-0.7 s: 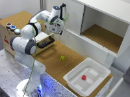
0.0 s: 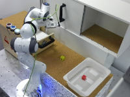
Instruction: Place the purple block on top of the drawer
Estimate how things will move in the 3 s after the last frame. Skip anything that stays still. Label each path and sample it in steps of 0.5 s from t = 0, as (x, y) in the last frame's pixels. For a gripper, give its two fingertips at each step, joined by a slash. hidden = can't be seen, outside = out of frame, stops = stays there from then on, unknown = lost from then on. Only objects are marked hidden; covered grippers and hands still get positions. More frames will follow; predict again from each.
purple block: hidden hidden hidden hidden hidden (38, 38) (37, 31)
gripper: (47, 28)/(40, 29) (43, 32)/(37, 34) (42, 36)/(36, 38) (41, 39)/(35, 40) (40, 40)/(36, 40) (41, 36)/(38, 36) (38, 27)/(35, 28)

